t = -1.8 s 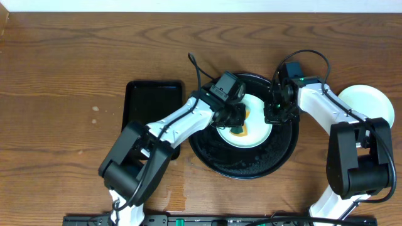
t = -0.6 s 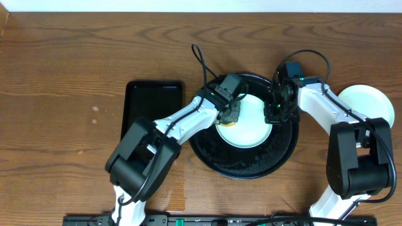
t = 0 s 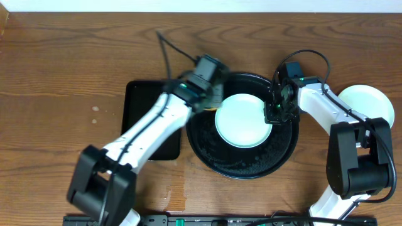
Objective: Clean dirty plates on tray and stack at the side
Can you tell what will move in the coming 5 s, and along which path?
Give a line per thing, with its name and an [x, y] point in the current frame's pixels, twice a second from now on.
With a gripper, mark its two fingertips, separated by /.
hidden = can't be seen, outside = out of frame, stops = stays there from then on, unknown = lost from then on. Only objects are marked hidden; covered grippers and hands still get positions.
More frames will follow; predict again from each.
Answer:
green and yellow sponge: [212, 102] [186, 104] [161, 105] [155, 113] [146, 114] [157, 119] [168, 109] [173, 98] [175, 98] [173, 111] [172, 117]
robot's left gripper: [221, 87]/[223, 87] [174, 79]/[175, 79] [166, 95]/[167, 95] [159, 104]/[160, 104] [148, 103]/[149, 103] [162, 112]/[164, 112] [178, 96]/[180, 96] [180, 85]/[182, 85] [184, 79]/[186, 79] [182, 91]/[184, 91] [172, 112]/[187, 112]

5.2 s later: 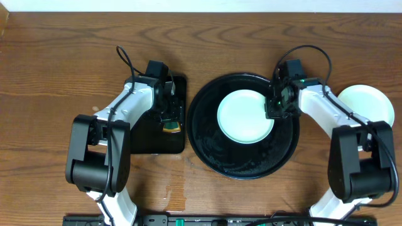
pale green plate: [246, 116] [265, 99] [270, 91] [265, 81] [269, 75] [271, 77] [303, 85] [350, 97] [368, 104] [367, 107] [366, 110]
robot's left gripper: [170, 112]/[190, 112] [169, 113]/[190, 112] [169, 113]/[190, 112] [168, 113]/[190, 112] [168, 113]/[190, 112] [168, 113]/[190, 112] [168, 113]/[190, 112] [168, 113]/[190, 112] [168, 113]/[190, 112] [159, 101]/[183, 101] [134, 114]/[159, 109]
robot's right gripper: [272, 113]/[272, 113] [295, 91]/[295, 91] [297, 79]/[297, 79] [286, 71]/[286, 71] [290, 66]/[290, 66] [293, 71]/[293, 71] [338, 85]/[338, 85] [386, 106]/[386, 106] [396, 116]/[401, 124] [349, 99]/[360, 106] [288, 111]/[316, 114]

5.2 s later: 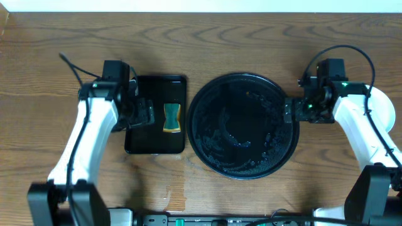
robot's left gripper: [133, 114]/[158, 110] [126, 121]/[153, 119] [123, 120]/[151, 119] [123, 121]/[151, 119] [123, 120]/[151, 119] [124, 121]/[151, 119] [124, 121]/[151, 119] [124, 121]/[151, 119] [124, 121]/[151, 119] [124, 121]/[151, 119] [121, 124]/[150, 123]
robot's right gripper: [283, 115]/[312, 116] [276, 129]/[308, 125] [281, 129]/[314, 124] [281, 128]/[314, 124] [285, 124]/[320, 120] [294, 122]/[330, 118] [303, 123]/[342, 121] [294, 130]/[330, 126] stops

